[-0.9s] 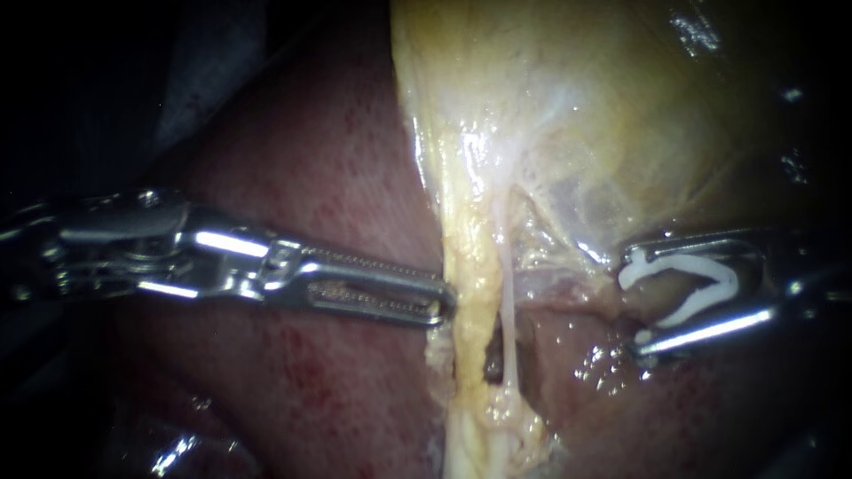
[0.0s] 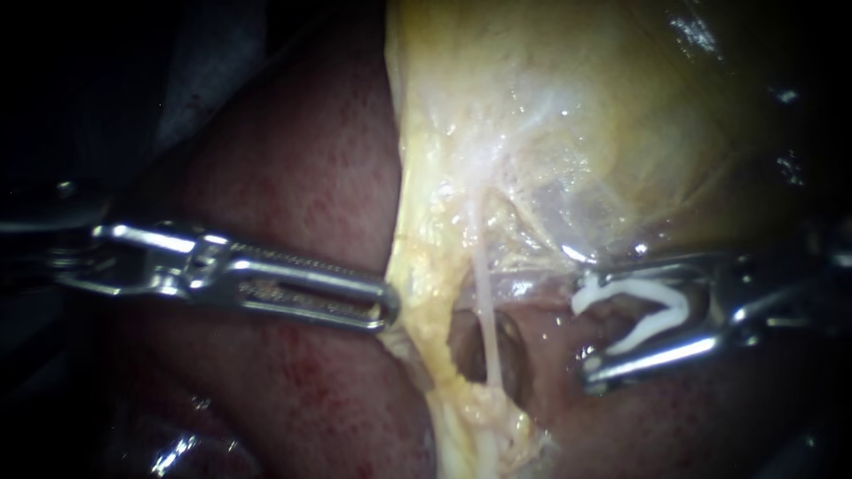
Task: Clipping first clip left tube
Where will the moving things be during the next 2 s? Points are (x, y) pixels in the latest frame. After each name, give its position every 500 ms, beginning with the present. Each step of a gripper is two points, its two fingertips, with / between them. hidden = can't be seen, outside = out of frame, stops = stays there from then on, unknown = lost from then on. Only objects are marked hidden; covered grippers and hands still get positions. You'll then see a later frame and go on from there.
white surgical clip: (634, 314) (548, 369) (504, 371) (468, 381) (439, 398)
right gripper: (578, 282)/(586, 382) (499, 340)/(497, 435) (461, 342)/(452, 429) (430, 351)/(419, 436) (402, 370)/(392, 450)

